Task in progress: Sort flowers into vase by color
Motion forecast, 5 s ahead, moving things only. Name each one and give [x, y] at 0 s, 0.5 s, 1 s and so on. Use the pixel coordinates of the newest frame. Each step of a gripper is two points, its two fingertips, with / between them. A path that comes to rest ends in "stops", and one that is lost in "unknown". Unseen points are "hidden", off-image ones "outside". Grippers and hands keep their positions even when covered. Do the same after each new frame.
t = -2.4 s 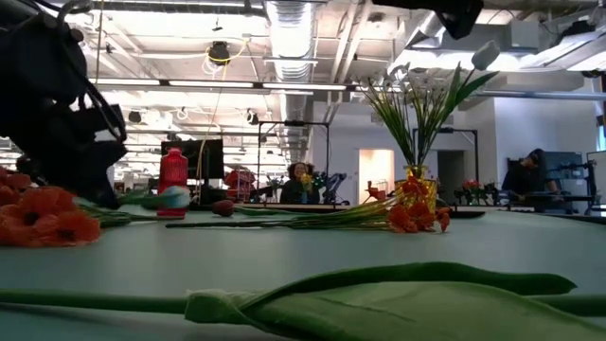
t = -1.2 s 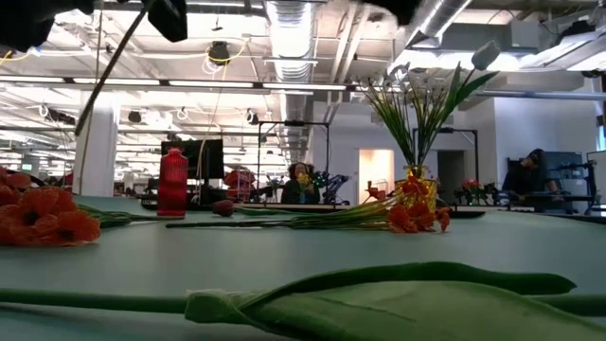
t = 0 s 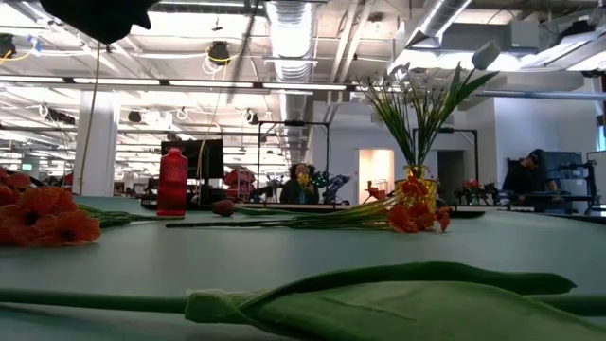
light blue tulip: [246, 33] [253, 38] [256, 38] hidden [405, 28] [404, 39] [406, 55] [410, 71] [412, 83] [408, 89] [409, 93]
robot's left gripper: outside outside outside outside [241, 22]/outside [219, 8]/outside [222, 12]/outside [223, 17]/outside [224, 21]/outside [234, 40]/[229, 22] [252, 94]/[246, 88]
robot's right gripper: outside outside outside outside [395, 28]/[395, 29] [402, 61]/[402, 61] [404, 71]/[404, 72] [409, 91]/[410, 91] [411, 99]/[415, 100] [407, 105]/[421, 107] [417, 92]/[427, 107]

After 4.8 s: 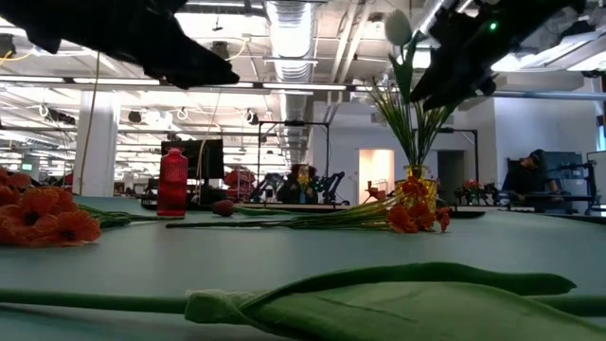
bunch of small orange flowers: [350, 215] [350, 215] [350, 215] [350, 215] [355, 204] [342, 118] [251, 41] [196, 24] [194, 24] [192, 24] [200, 33]
robot's left gripper: [239, 78]/[232, 69] [261, 127]/[253, 124] [277, 170]/[272, 173] [282, 210]/[286, 221] [281, 224]/[281, 224] [285, 143]/[285, 143] [226, 27]/[226, 27] [211, 33]/[211, 33] [188, 27]/[188, 27] [178, 47]/[178, 47] [183, 54]/[183, 54]
robot's right gripper: [409, 101]/[422, 109] [437, 69]/[445, 89] [418, 95]/[424, 119] [416, 103]/[422, 128] [413, 93]/[419, 122] [412, 89]/[418, 120] [400, 86]/[409, 118] [391, 87]/[402, 118] [374, 73]/[384, 101] [359, 83]/[371, 103] [326, 69]/[330, 86]

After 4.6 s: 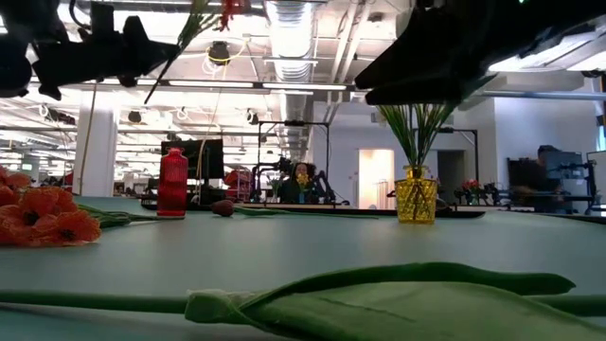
light blue tulip: [412, 95] [411, 96] [411, 97] [411, 97] [405, 99] [390, 102] stops
bunch of small orange flowers: [192, 25] [202, 35] [212, 45] [220, 52] [231, 33] [239, 15] [241, 20] [244, 22] [240, 25] [227, 27] [228, 32]
robot's left gripper: [179, 50]/[179, 50] [188, 56]/[188, 56] [198, 67]/[198, 67] [204, 84]/[204, 84] [209, 24]/[209, 24] [226, 15]/[226, 15] [230, 19]/[230, 19] [233, 29]/[232, 26] [231, 46]/[224, 28] [235, 59]/[231, 43] [236, 55]/[233, 48]
robot's right gripper: [356, 88]/[367, 103] [322, 65]/[324, 82] [308, 40]/[302, 55] [306, 49]/[297, 59] outside/[281, 16] outside/[246, 12] outside/[248, 6] outside/[247, 2] [239, 1]/[239, 3] [226, 0]/[227, 2] [226, 4]/[227, 7]

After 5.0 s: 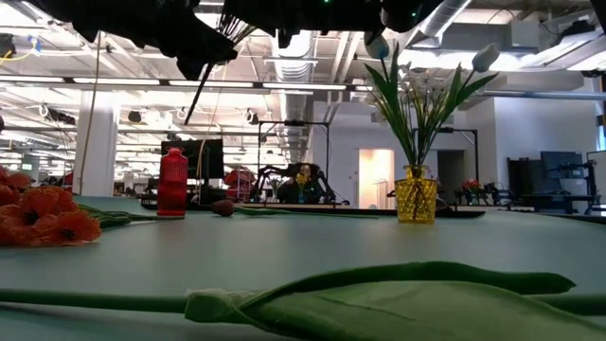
bunch of small orange flowers: [228, 32] [225, 24] [208, 34] [191, 45] [188, 52] [188, 61] [185, 84] [184, 111] [179, 114] [175, 114] [173, 114]
robot's left gripper: [236, 55]/[233, 48] [237, 39]/[237, 39] [219, 60]/[219, 60] [196, 74]/[196, 74] [192, 82]/[192, 82] [191, 97]/[191, 97] [187, 119]/[187, 119] [183, 133]/[189, 131] [187, 147]/[197, 143] [154, 126]/[162, 125] [117, 97]/[123, 87]
robot's right gripper: [226, 4]/[227, 7] [258, 14]/[258, 33] [318, 29]/[317, 51] [387, 0]/[382, 34] [389, 22]/[383, 55] [389, 21]/[384, 55] [391, 23]/[385, 56] [391, 21]/[383, 53] [392, 18]/[383, 51] stops

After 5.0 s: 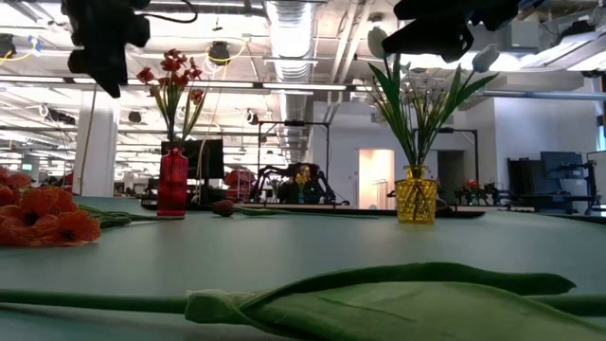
bunch of large orange poppies: [55, 214] [55, 214] [55, 214] [55, 214] [62, 207] [80, 188] [98, 170] [106, 159] [99, 158] [122, 179] [144, 200]
robot's left gripper: [117, 97]/[123, 87] [79, 76]/[75, 52] [140, 83]/[134, 64] [133, 168]/[136, 168] [123, 217]/[133, 217] [127, 226]/[131, 226] [218, 162]/[218, 162] [233, 135]/[233, 135] [229, 131]/[229, 131] [247, 120]/[247, 108] [266, 103]/[263, 87]
robot's right gripper: [396, 18]/[385, 51] [398, 18]/[385, 51] [400, 14]/[386, 49] [404, 17]/[389, 52] [412, 21]/[392, 56] [408, 22]/[390, 57] [389, 68]/[365, 71] [303, 117]/[296, 76] [286, 141]/[279, 105] [286, 126]/[286, 125] [319, 146]/[318, 144]

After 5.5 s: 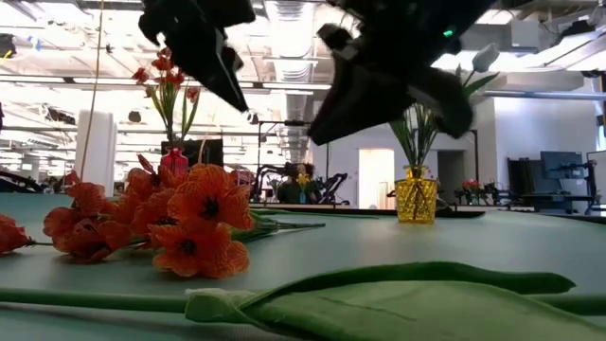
light blue tulip: [393, 99] [393, 99] [394, 99] [394, 99] [395, 99] [397, 98] [402, 97] [403, 95] [412, 95] [417, 98] [419, 100]
bunch of large orange poppies: [166, 222] [166, 222] [167, 223] [165, 221] [161, 218] [188, 168] [256, 40] [98, 171] [72, 205] stops
robot's left gripper: [244, 109]/[236, 104] [248, 8]/outside [223, 2]/outside [228, 28]/[224, 29] [228, 31]/[225, 31] [229, 30]/[225, 30] [228, 40]/[227, 40] outside [225, 13]/[219, 10] [225, 25]/[222, 24] [225, 28]/[222, 26]
robot's right gripper: [316, 145]/[312, 141] [294, 155]/[285, 150] [290, 201]/[275, 195] [298, 226]/[279, 222] [296, 229]/[278, 225] [297, 238]/[296, 238] [318, 115]/[317, 116] outside [242, 83]/[236, 88] [212, 189]/[205, 188] [215, 223]/[208, 221]

